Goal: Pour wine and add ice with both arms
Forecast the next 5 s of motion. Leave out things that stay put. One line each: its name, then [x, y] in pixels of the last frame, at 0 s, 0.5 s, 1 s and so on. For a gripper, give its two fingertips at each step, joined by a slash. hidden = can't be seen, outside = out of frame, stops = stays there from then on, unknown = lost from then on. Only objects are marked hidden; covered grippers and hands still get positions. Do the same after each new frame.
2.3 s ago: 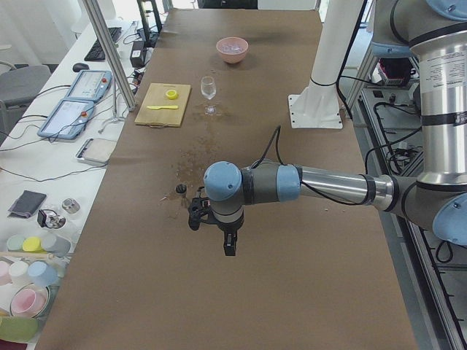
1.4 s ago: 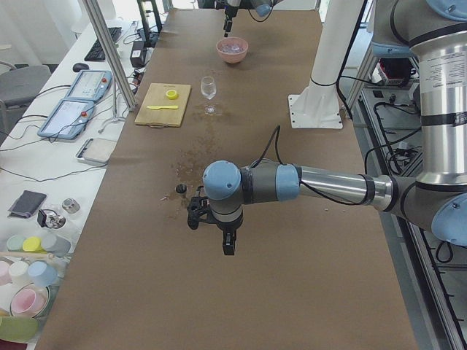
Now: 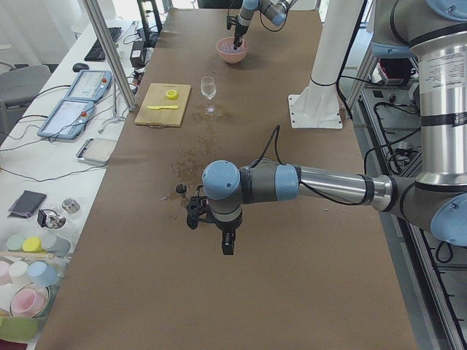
clear ice cube: [234, 49] [233, 47] [232, 45] [229, 42] [221, 51] [214, 60] [208, 68] [210, 72] [210, 73] [209, 74] [209, 80]
robot's right gripper: [236, 52]/[236, 47] [236, 51]/[236, 48] [235, 50]/[235, 48] [230, 44]/[230, 42] [218, 49]/[218, 47] [214, 63]/[214, 61] [210, 72]/[210, 70] [213, 75]/[213, 72] stops

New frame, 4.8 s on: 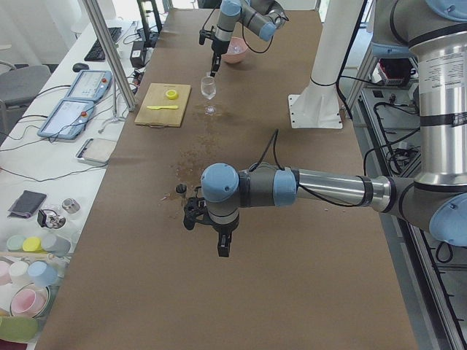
clear ice cube: [209, 74] [209, 87] [209, 91] stops
robot's right gripper: [212, 78]/[212, 75] [213, 78]/[213, 70] [210, 74]/[209, 65] [203, 49]/[201, 42] [206, 31]/[205, 24] [221, 20]/[221, 14] [230, 12]/[231, 6] stops

